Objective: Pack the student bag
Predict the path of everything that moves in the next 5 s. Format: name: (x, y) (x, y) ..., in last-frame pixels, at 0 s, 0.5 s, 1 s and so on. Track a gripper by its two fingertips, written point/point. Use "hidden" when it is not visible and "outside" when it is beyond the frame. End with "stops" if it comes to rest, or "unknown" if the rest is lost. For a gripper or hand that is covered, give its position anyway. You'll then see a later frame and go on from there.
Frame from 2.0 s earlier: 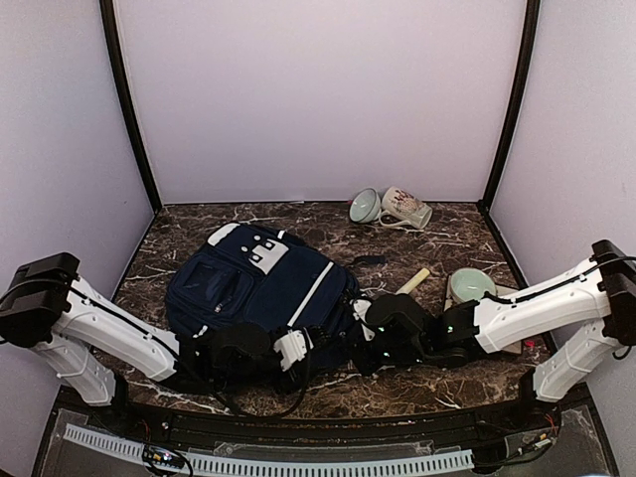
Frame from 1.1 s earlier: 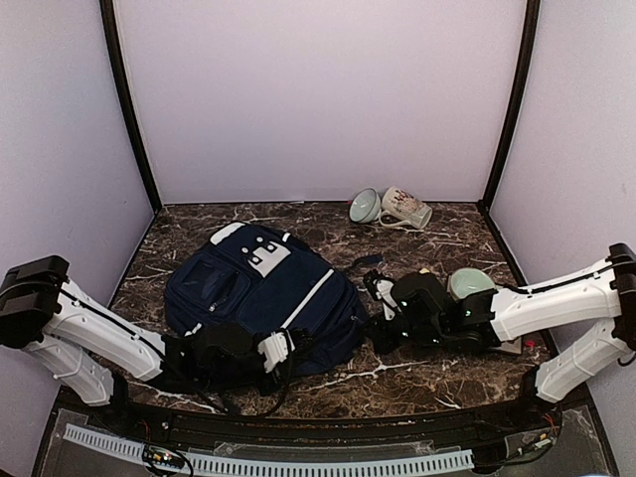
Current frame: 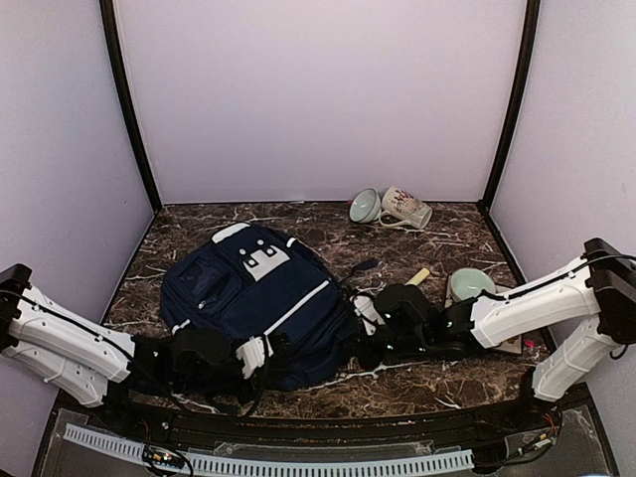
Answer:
navy blue backpack: (256, 305) (253, 307) (252, 308) (251, 309) (250, 311) (250, 312) stops
robot's left gripper: (283, 362)/(288, 372) (296, 345)/(308, 370) (312, 355)/(312, 355) (303, 352)/(303, 353) (293, 357)/(293, 358) (292, 361)/(292, 362) (283, 359)/(284, 359) (270, 351)/(281, 368) (290, 353)/(302, 373) (293, 358)/(294, 360) (285, 356)/(286, 358)
robot's right gripper: (340, 345)/(341, 344) (328, 357)/(328, 357) (340, 361)/(341, 360) (340, 347)/(341, 346) (346, 334)/(347, 333) (345, 340)/(346, 339) (329, 363)/(330, 362) (316, 366)/(317, 365) (317, 365)/(317, 364) (322, 358)/(323, 358) (332, 338)/(333, 337)

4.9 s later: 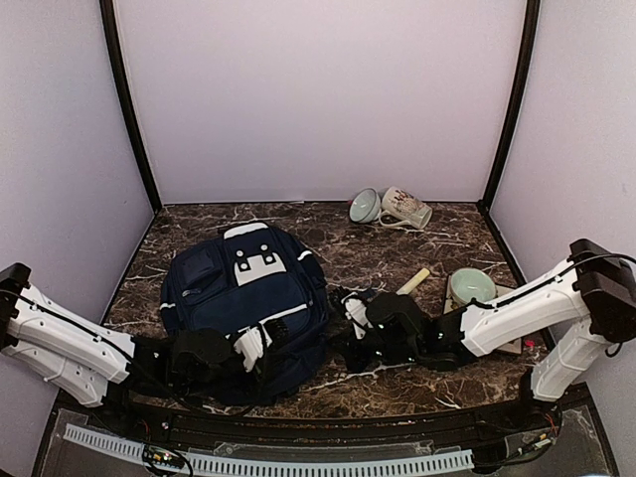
robot's left gripper: (286, 356)/(287, 357) (284, 360)/(285, 361) (284, 362)/(284, 364) (282, 365)/(283, 367) (280, 367)/(281, 368) (283, 371)/(283, 373) (282, 369)/(286, 377) (275, 339)/(291, 356) (236, 335)/(256, 347) (234, 335)/(254, 345) (237, 322)/(254, 332)
robot's right gripper: (330, 340)/(331, 340) (337, 332)/(338, 331) (333, 327)/(334, 326) (333, 326)/(334, 325) (338, 324)/(339, 323) (340, 336)/(341, 336) (347, 335)/(356, 329) (351, 319)/(371, 306) (334, 282)/(366, 272) (322, 301)/(339, 296) (318, 325)/(331, 321)

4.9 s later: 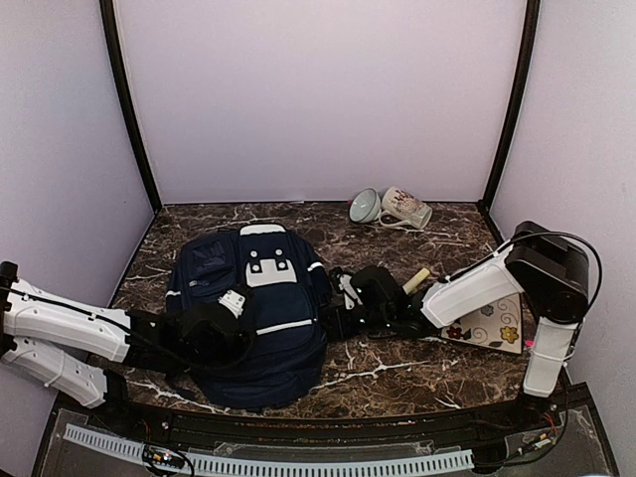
navy blue backpack: (251, 314) (258, 306) stops
robot's left gripper: (236, 324)/(254, 334) (238, 308)/(254, 316) (235, 298)/(251, 306) (237, 306)/(251, 314) (236, 311)/(250, 320) (235, 311)/(249, 320) (234, 311)/(248, 320) (235, 313)/(249, 321) stops
robot's right gripper: (318, 325)/(331, 321) (326, 328)/(343, 319) (346, 340)/(361, 314) (333, 356)/(337, 323) (317, 340)/(318, 312) (312, 322)/(313, 298) (315, 318)/(315, 315) (322, 328)/(322, 310) (320, 316)/(322, 291) (315, 317)/(313, 295) (313, 319)/(311, 307)

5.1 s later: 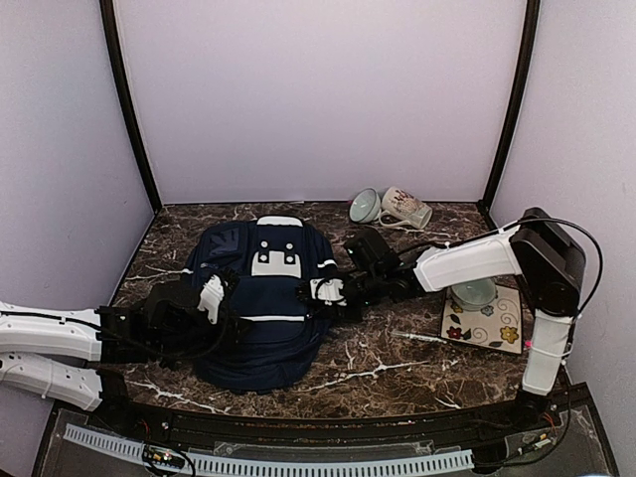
navy blue backpack: (260, 302) (260, 302) (260, 302) (260, 302) (260, 302) (260, 302) (261, 302) (265, 302) (269, 302) (273, 302) (278, 297)
robot's left gripper: (239, 316)/(253, 324) (240, 317)/(253, 325) (243, 317)/(256, 326) (246, 321)/(260, 330) (265, 328)/(282, 351) (265, 318)/(282, 338) (288, 326)/(289, 327) (303, 321)/(304, 322) (307, 321)/(308, 322) (269, 308)/(287, 324) (239, 312)/(259, 327)
robot's right gripper: (314, 318)/(312, 309) (316, 323)/(314, 314) (314, 325)/(313, 314) (314, 320)/(314, 318) (313, 315)/(313, 314) (318, 316)/(318, 315) (325, 315)/(325, 315) (336, 321)/(336, 320) (331, 328)/(331, 327) (325, 321)/(325, 321) (345, 294)/(346, 294)

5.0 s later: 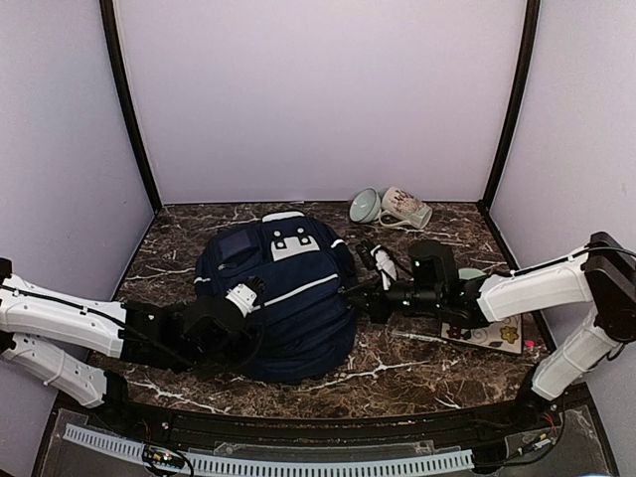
robot's left gripper: (240, 311)/(260, 326) (243, 314)/(265, 332) (249, 322)/(271, 343) (262, 329)/(268, 334) (265, 329)/(265, 329) (278, 328)/(278, 328) (276, 322)/(276, 322) (238, 310)/(238, 310) (231, 307)/(247, 319) (225, 307)/(242, 319) (223, 306)/(240, 318)
robot's right gripper: (345, 295)/(345, 295) (351, 290)/(352, 290) (355, 285)/(355, 285) (356, 284)/(356, 284) (350, 290)/(350, 289) (317, 318)/(317, 317) (302, 328)/(307, 322) (364, 285)/(399, 275) (397, 263)/(433, 270) (390, 263)/(425, 273) (401, 274)/(426, 281)

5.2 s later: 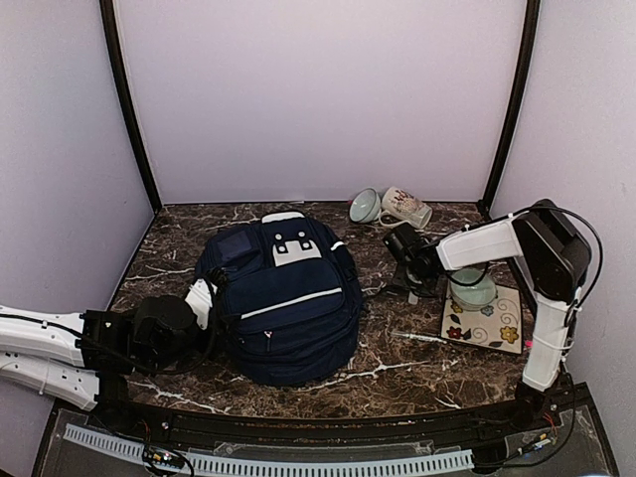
pale yellow highlighter: (414, 284) (409, 281) (406, 258) (397, 256) (396, 256) (399, 258) (394, 266) (390, 277) (399, 282) (398, 290) (391, 298)
robot's left gripper: (223, 306)/(240, 318) (223, 307)/(240, 318) (222, 305)/(239, 316) (224, 303)/(241, 314) (230, 303)/(246, 315) (231, 301)/(246, 313) (239, 307)/(256, 322) (268, 311)/(287, 330) (300, 305)/(318, 327) (303, 300)/(315, 312) (303, 293)/(304, 294)
robot's right gripper: (406, 279)/(422, 283) (406, 277)/(414, 279) (399, 253)/(407, 253) (386, 249)/(393, 248) (390, 251)/(396, 249) (392, 255)/(398, 253) (385, 264)/(390, 261) (383, 279)/(388, 275) (392, 279)/(397, 275) (393, 284)/(399, 280) (365, 304)/(371, 298)

